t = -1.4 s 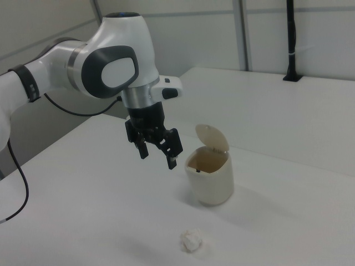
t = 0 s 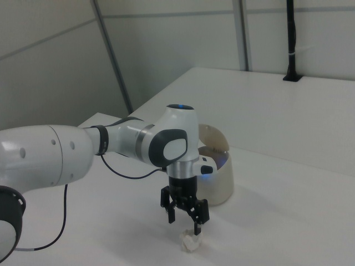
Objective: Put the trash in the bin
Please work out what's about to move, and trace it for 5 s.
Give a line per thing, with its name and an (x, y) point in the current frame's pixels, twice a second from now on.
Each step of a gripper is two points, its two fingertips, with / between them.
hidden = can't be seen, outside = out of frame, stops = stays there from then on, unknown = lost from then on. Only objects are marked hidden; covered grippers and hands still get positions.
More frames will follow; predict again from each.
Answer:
crumpled white paper: (191, 240) (193, 242) (195, 243) (196, 244) (195, 244) (193, 246) (192, 247) (192, 248) (192, 248) (213, 238) (224, 233)
gripper: (197, 233)/(174, 223) (207, 248)/(183, 237) (205, 241)/(188, 233) (207, 231)/(185, 221) (211, 244)/(189, 233) (207, 250)/(190, 242) (206, 225)/(191, 218) (207, 248)/(182, 237) (201, 258)/(184, 251) (205, 240)/(193, 236) (223, 229)/(198, 222)

